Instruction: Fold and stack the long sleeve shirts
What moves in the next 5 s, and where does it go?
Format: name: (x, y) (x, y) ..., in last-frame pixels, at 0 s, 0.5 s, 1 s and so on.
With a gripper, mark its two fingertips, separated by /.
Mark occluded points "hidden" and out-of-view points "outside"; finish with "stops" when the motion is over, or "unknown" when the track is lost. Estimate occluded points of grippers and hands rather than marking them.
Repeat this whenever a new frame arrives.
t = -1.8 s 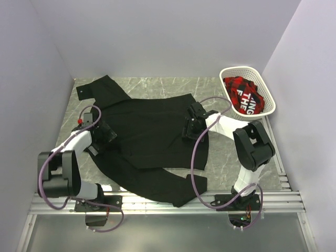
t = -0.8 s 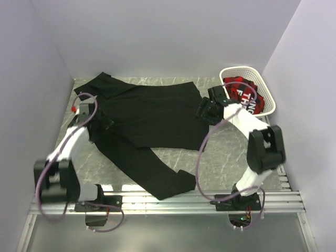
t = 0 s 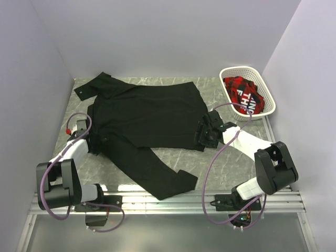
robot's left gripper: (101, 150)/(105, 143) (101, 145)/(101, 145) (99, 147)/(99, 147) (99, 149)/(99, 149) (98, 147)/(98, 147) (98, 147)/(98, 147) (97, 144)/(97, 144) (105, 157)/(106, 157) (101, 156)/(103, 154) (100, 153)/(101, 151) (98, 156)/(105, 143)
robot's right gripper: (194, 143)/(206, 146) (195, 143)/(207, 146) (195, 144)/(207, 149) (195, 146)/(205, 150) (196, 148)/(206, 153) (201, 151)/(205, 153) (207, 150)/(207, 150) (208, 147)/(208, 147) (205, 134)/(205, 134) (204, 125)/(204, 125) (197, 120)/(205, 123)

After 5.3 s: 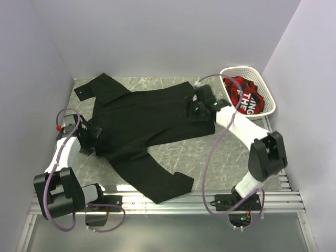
black long sleeve shirt: (144, 130) (144, 130) (144, 131) (144, 129) (144, 120) (144, 115) stops
robot's left gripper: (94, 149)/(102, 134) (86, 144)/(97, 130) (84, 142)/(98, 129) (84, 142)/(97, 129) (84, 141)/(97, 128) (86, 142)/(100, 129) (94, 153)/(106, 139) (98, 159)/(108, 145) (93, 159)/(101, 146) (90, 153)/(97, 140) (91, 146)/(95, 138)
robot's right gripper: (183, 118)/(195, 119) (162, 172)/(168, 162) (163, 179)/(165, 173) (161, 171)/(161, 171) (154, 121)/(154, 121) (145, 95)/(156, 92) (194, 111)/(202, 113) (204, 122)/(210, 125) (207, 127)/(211, 130) (207, 129)/(211, 132) (210, 131)/(212, 133)

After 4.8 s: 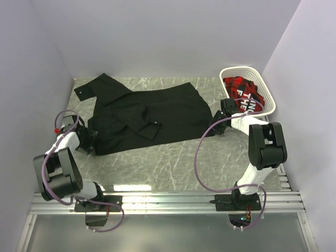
robot's left gripper: (92, 149)/(97, 138) (90, 140)/(92, 137) (89, 138)/(91, 135) (89, 138)/(91, 135) (89, 138)/(91, 136) (86, 140)/(89, 136) (80, 137)/(90, 123) (100, 139)/(113, 128) (98, 141)/(112, 131) stops
robot's right gripper: (208, 129)/(212, 132) (211, 134)/(212, 135) (211, 133)/(215, 135) (210, 133)/(214, 135) (211, 134)/(211, 134) (213, 141)/(213, 141) (197, 129)/(207, 131) (158, 132)/(166, 134) (148, 136)/(156, 139) (148, 136)/(154, 140) (149, 132)/(155, 137)

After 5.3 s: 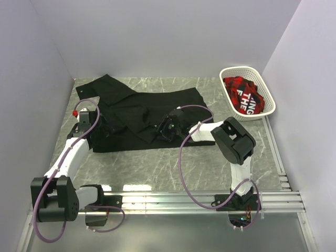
robot's left gripper: (97, 141)/(112, 131) (98, 142)/(112, 131) (98, 142)/(112, 131) (98, 142)/(112, 131) (103, 141)/(114, 131) (114, 136)/(121, 128) (118, 124)/(124, 115) (118, 118)/(124, 110) (118, 116)/(124, 107) (117, 122)/(124, 111) (107, 130)/(114, 118)
robot's right gripper: (152, 132)/(158, 137) (152, 131)/(157, 135) (152, 131)/(154, 133) (151, 126)/(151, 126) (137, 85)/(137, 85) (132, 68)/(132, 68) (131, 73)/(131, 73) (134, 83)/(134, 83) (139, 86)/(139, 86) (148, 98)/(148, 98) (156, 101)/(156, 101)

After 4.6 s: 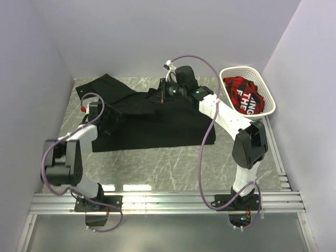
robot's left gripper: (116, 126)/(123, 114) (101, 138)/(108, 126) (100, 147)/(103, 135) (99, 147)/(103, 135) (99, 148)/(103, 135) (99, 149)/(103, 135) (99, 133)/(107, 120) (124, 123)/(128, 118) (118, 128)/(123, 120) (108, 127)/(114, 119) (101, 139)/(107, 130)
robot's right gripper: (151, 100)/(151, 100) (158, 103)/(158, 103) (174, 115)/(174, 115) (184, 122)/(184, 122) (190, 125)/(190, 125) (194, 130)/(198, 130) (187, 114)/(194, 116) (185, 119)/(188, 121) (193, 123)/(196, 126) (182, 122)/(186, 123) (186, 135)/(191, 137)

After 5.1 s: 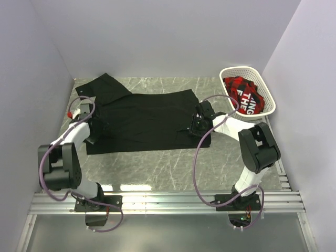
black long sleeve shirt: (141, 119) (141, 119) (142, 121) (147, 131) (150, 135) (153, 139) (154, 141) stops
robot's left gripper: (97, 139)/(105, 128) (88, 126)/(104, 115) (89, 128)/(105, 118) (88, 128)/(103, 118) (96, 131)/(111, 122) (106, 116)/(118, 108) (105, 112)/(115, 105) (109, 107)/(110, 106) (120, 91)/(120, 91) (125, 85)/(126, 85) (129, 80)/(130, 79)
robot's right gripper: (188, 135)/(193, 136) (154, 124)/(165, 121) (156, 141)/(166, 137) (169, 161)/(178, 155) (177, 160)/(186, 155) (183, 128)/(193, 127) (182, 131)/(191, 131) (184, 130)/(193, 130) (184, 130)/(193, 130) (187, 122)/(196, 122) (196, 109)/(205, 112)

